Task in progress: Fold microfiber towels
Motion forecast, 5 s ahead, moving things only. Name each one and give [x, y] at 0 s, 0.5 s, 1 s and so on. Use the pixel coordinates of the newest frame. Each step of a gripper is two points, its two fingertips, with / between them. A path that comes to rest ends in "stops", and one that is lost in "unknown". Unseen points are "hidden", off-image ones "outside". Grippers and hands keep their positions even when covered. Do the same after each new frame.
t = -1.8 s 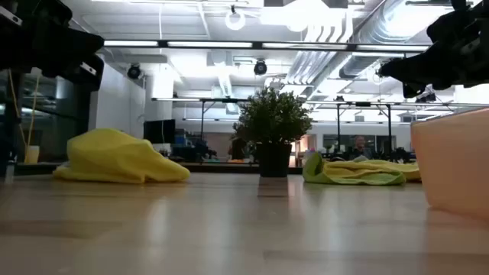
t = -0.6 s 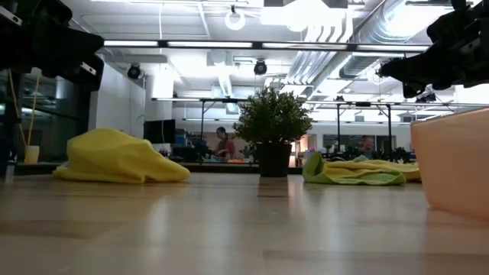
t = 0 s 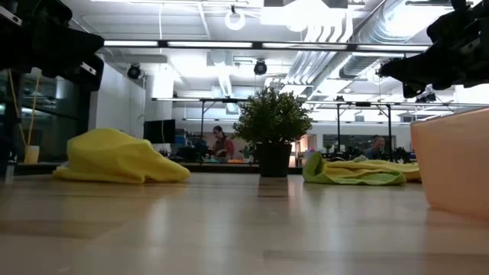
robot's left gripper: [102, 42]/[102, 42] [102, 42]/[102, 42] [102, 42]/[102, 42] [102, 42]/[102, 42] [102, 42]/[102, 42] [102, 42]/[102, 42] [102, 42]/[102, 42] [102, 42]/[102, 42] [110, 5]/[110, 5] outside [133, 5]/[133, 5]
robot's right gripper: [381, 71]/[381, 71] [381, 71]/[381, 71] [381, 71]/[381, 71] [381, 71]/[381, 71] [381, 71]/[381, 71] [381, 71]/[381, 71] [381, 71]/[381, 71] [378, 63]/[378, 63] [394, 2]/[394, 2] [361, 61]/[362, 61] [418, 129]/[423, 127]

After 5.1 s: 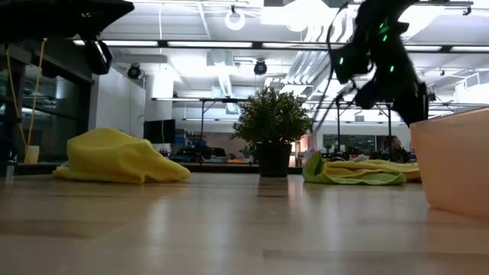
robot's right gripper: [422, 139]/[425, 137] [428, 162]/[425, 159] [426, 168]/[424, 164] [441, 171]/[439, 169] [422, 164]/[421, 162] [416, 168]/[416, 166] [422, 166]/[422, 164] [424, 167]/[423, 165] [425, 170]/[425, 168] stops

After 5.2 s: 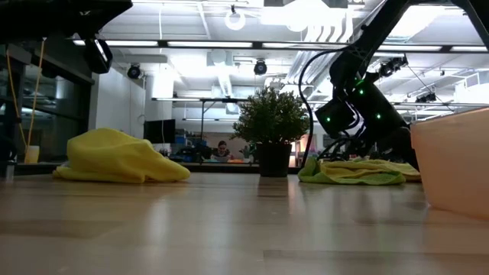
yellow microfiber towel: [376, 170] [367, 154] [357, 139] [351, 128] [350, 123] [350, 121] [350, 121] [350, 121] [333, 114] [290, 97] [258, 93]
green microfiber towel: [349, 174] [344, 174] [338, 174] [332, 173] [326, 173] [324, 173] [324, 173] [324, 173] [323, 172] [320, 171] [319, 170]
robot's left gripper: [132, 2]/[132, 2] [132, 2]/[131, 2] outside [188, 15]/[188, 11] [251, 93]/[255, 85] [291, 140]/[294, 149] [295, 160]/[299, 173] [291, 164]/[293, 170] [291, 138]/[291, 138] [228, 35]/[228, 35] [177, 8]/[177, 8]
robot's right gripper: [429, 172]/[429, 171] [432, 136]/[432, 136] [375, 62]/[375, 62] [325, 7]/[325, 7] outside outside outside outside outside outside [323, 14]/[323, 14]

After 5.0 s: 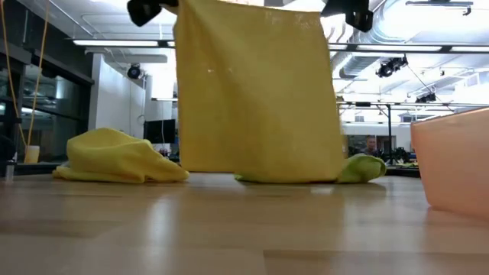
yellow microfiber towel: [258, 93] [231, 88] [228, 92] [218, 99] [208, 106] [239, 95] [241, 105] [234, 116] [232, 137] [233, 151] [235, 163]
robot's left gripper: [177, 8]/[177, 8] [152, 8]/[152, 8] [82, 18]/[82, 18] [57, 23]/[57, 23] [113, 13]/[113, 13] outside [163, 33]/[163, 33] [75, 53]/[75, 53] [130, 83]/[130, 83] [131, 135]/[131, 135] [133, 143]/[133, 142]
robot's right gripper: [323, 14]/[323, 14] [323, 8]/[323, 8] [383, 12]/[383, 12] [369, 37]/[369, 37] [348, 32]/[348, 32] [322, 14]/[322, 14] [355, 53]/[355, 53] [419, 32]/[419, 32] [356, 67]/[356, 67] [355, 114]/[355, 114] [347, 120]/[347, 120]

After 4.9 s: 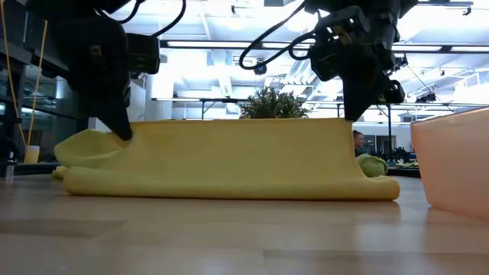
yellow microfiber towel: [233, 161] [241, 170] [229, 183] [229, 183] [229, 183] [231, 183] [231, 183] [231, 183] [230, 179] [224, 169] [219, 159]
robot's left gripper: [132, 142]/[132, 141] [138, 145]/[137, 143] [126, 141]/[123, 136] [119, 110]/[106, 99] [110, 183]/[89, 184] [108, 195]/[98, 197] [103, 196]/[102, 196] [103, 197]/[103, 197] [103, 197]/[103, 197] [71, 184]/[71, 184] [67, 156]/[67, 156]
robot's right gripper: [349, 121]/[349, 121] [347, 120]/[347, 120] [334, 119]/[341, 126] [342, 106]/[348, 117] [345, 104]/[349, 115] [316, 57]/[311, 80] [362, 127]/[338, 142] [376, 184]/[356, 183] [367, 202]/[360, 199] [358, 185]/[358, 185] [352, 141]/[351, 141]

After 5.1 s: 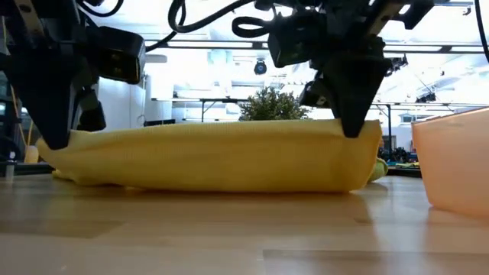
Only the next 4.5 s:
yellow microfiber towel: [218, 157] [219, 159] [221, 162] [224, 165] [227, 169] [222, 173] [217, 175] stops
robot's left gripper: [67, 156]/[67, 156] [83, 156]/[83, 156] [91, 156]/[91, 156] [128, 161]/[128, 161] [124, 163]/[124, 163] [121, 163]/[121, 163] [116, 166]/[116, 165] [120, 169]/[125, 166] [134, 102]/[139, 90] [122, 107]/[126, 87]
robot's right gripper: [348, 138]/[348, 138] [342, 139]/[342, 139] [347, 137]/[347, 137] [363, 169]/[363, 169] [348, 170]/[348, 170] [328, 167]/[328, 167] [317, 165]/[324, 169] [314, 139]/[319, 145] [348, 119]/[347, 127] [351, 149]/[366, 166]

